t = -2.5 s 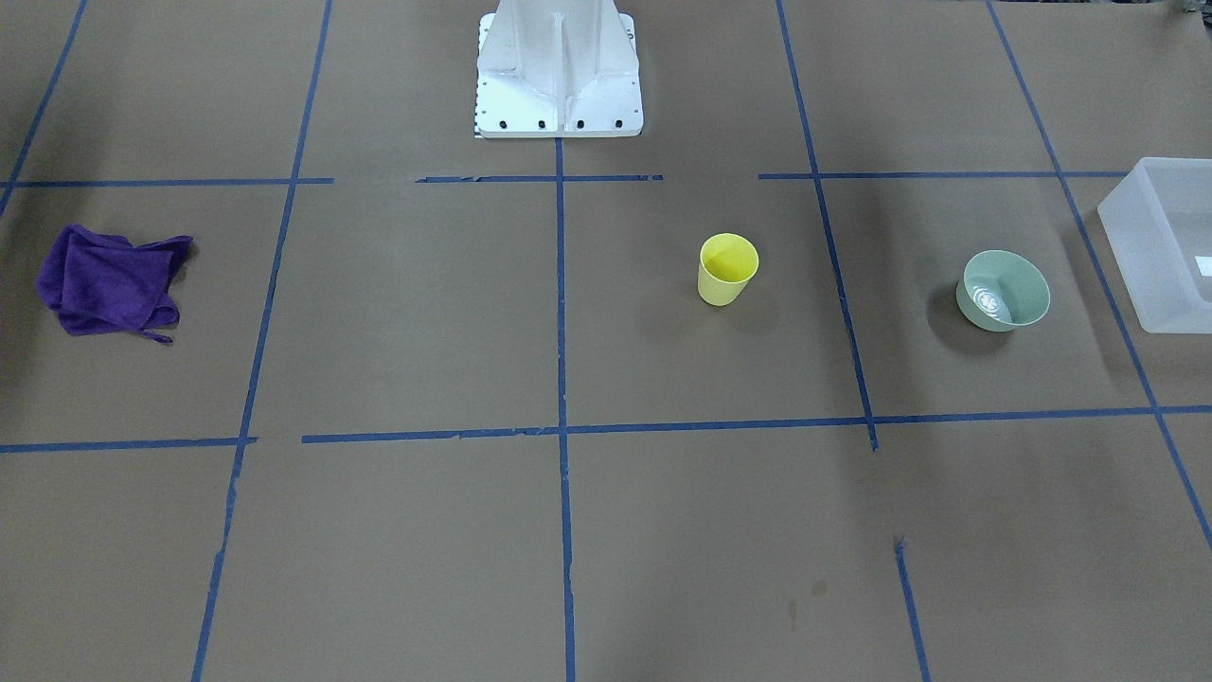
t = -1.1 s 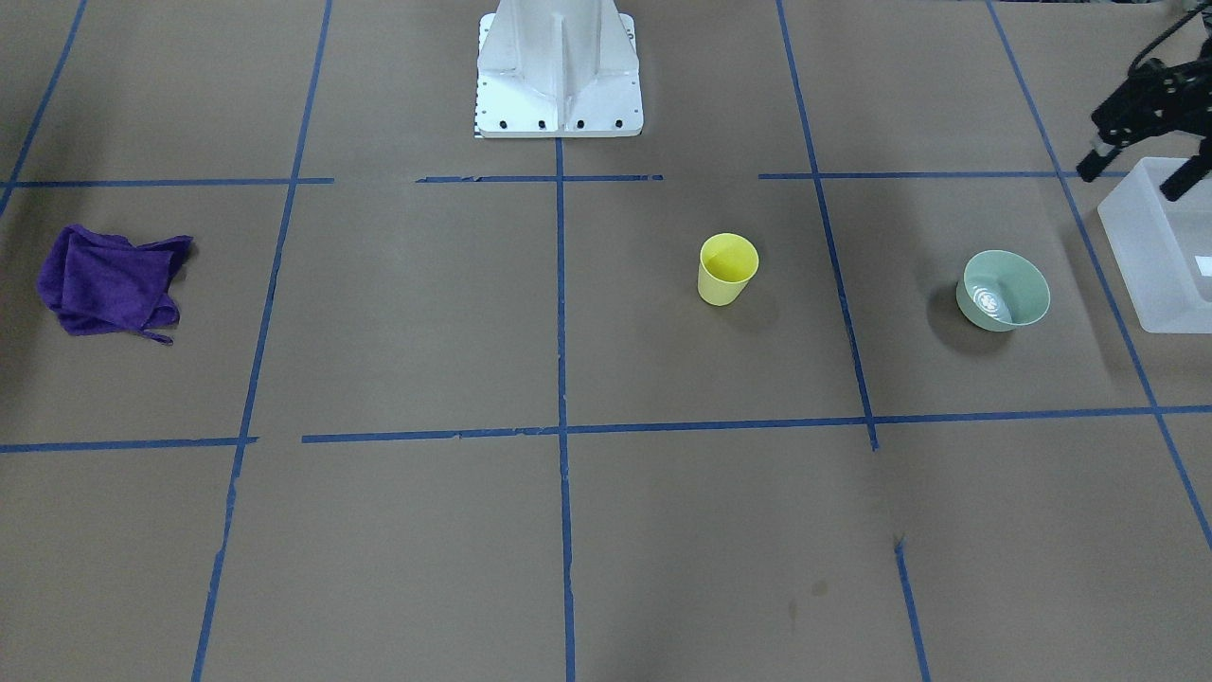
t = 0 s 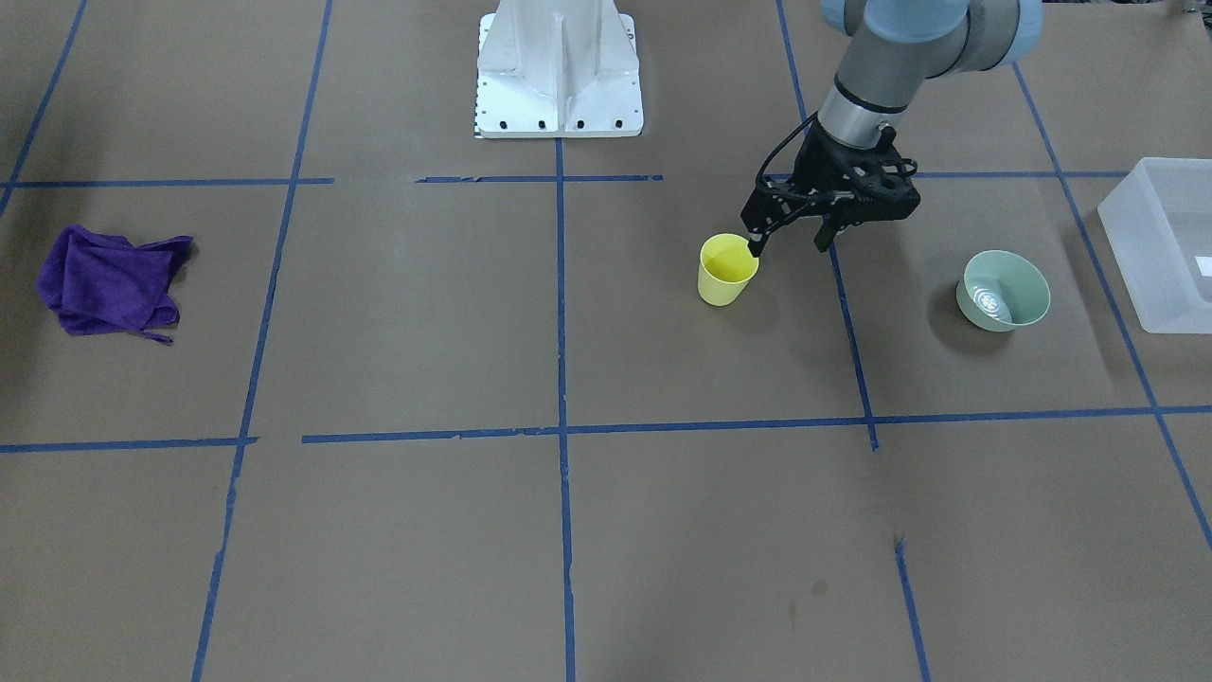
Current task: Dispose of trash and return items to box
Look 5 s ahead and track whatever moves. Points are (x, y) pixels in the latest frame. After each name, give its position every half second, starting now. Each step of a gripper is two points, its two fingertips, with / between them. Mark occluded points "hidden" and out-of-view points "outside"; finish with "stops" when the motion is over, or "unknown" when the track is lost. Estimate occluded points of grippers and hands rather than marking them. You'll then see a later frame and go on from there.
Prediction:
yellow cup: (727, 269) (727, 269) (727, 269) (724, 266) (735, 261) (807, 250) (880, 238) (970, 240) hidden hidden hidden
purple cloth: (110, 282) (110, 282) (110, 282) (110, 282) (110, 282) (110, 282) (110, 282) (110, 282) (113, 271) (117, 254) (116, 240)
robot's left gripper: (816, 249)/(756, 253) (781, 259)/(724, 265) (776, 262)/(723, 269) (757, 266)/(733, 269) (754, 257)/(752, 257) (809, 233)/(806, 234) (904, 234)/(901, 234) (1010, 241)/(1006, 241) (1097, 254)/(1093, 254) outside outside
robot's right gripper: outside outside outside outside outside outside (41, 268)/outside (102, 258)/(37, 262) (111, 258)/(72, 262) (104, 250)/(101, 250) (93, 211)/(89, 211)

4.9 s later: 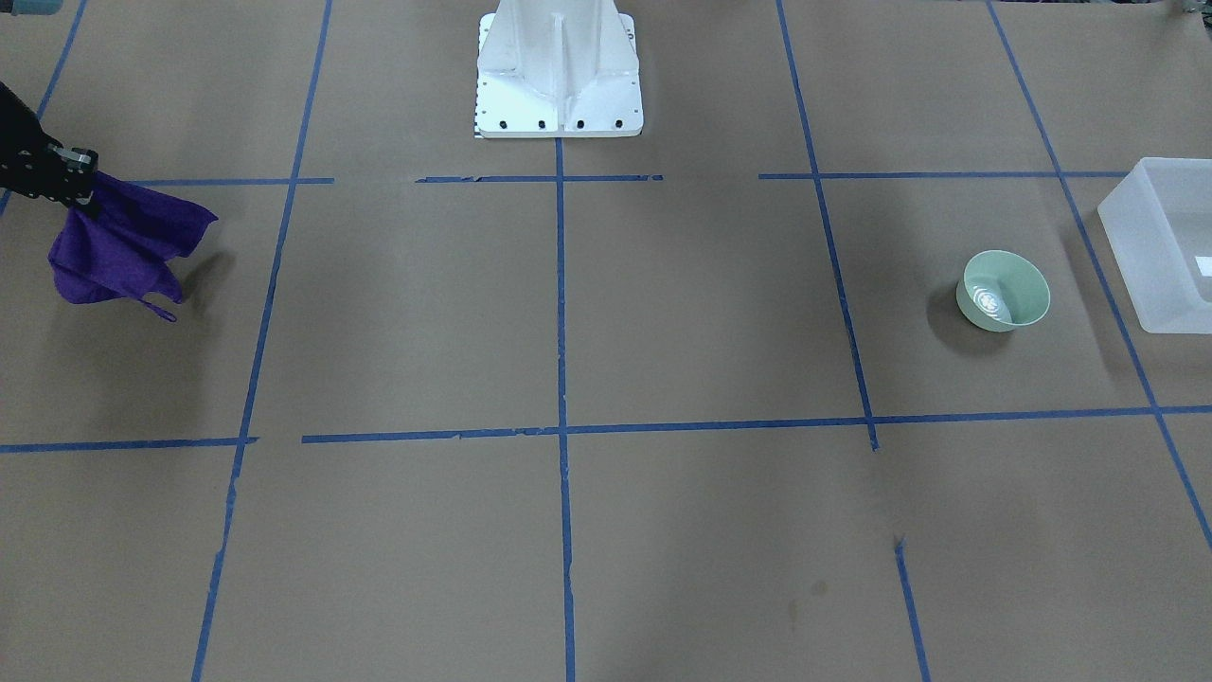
yellow cup: hidden hidden hidden (1206, 229) (1199, 231) (1190, 234) stops
purple cloth: (121, 241) (91, 237) (60, 234) (36, 233) (26, 228) (20, 221) hidden hidden hidden hidden hidden
robot's left gripper: outside outside outside outside outside outside outside/(1200, 236) outside/(1210, 220) outside (1198, 250)/(1131, 235) (1129, 258)/(1072, 241)
robot's right gripper: (98, 216)/(94, 216) (66, 203)/(63, 203) (16, 201)/(12, 202) outside outside outside outside outside outside outside outside

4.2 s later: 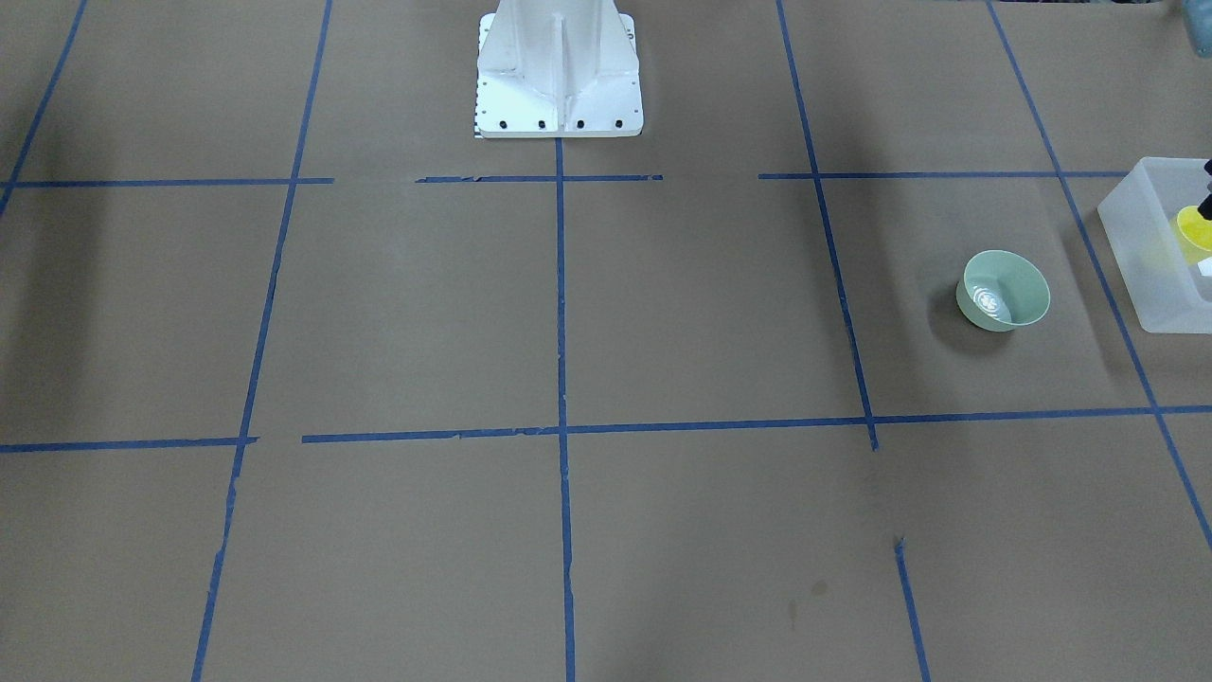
pale green bowl: (1002, 290) (1002, 290) (1002, 290) (1002, 290) (1000, 287) (991, 270) (981, 254) hidden hidden hidden hidden
robot's left gripper: outside/(1207, 217) (1153, 258)/(1092, 241) (1114, 258)/(1057, 242) (1081, 282)/(1026, 272) (1069, 311)/(1019, 304) (1031, 310)/(1027, 309) (1013, 268)/(1011, 267) (1079, 250)/(1077, 250) outside outside outside

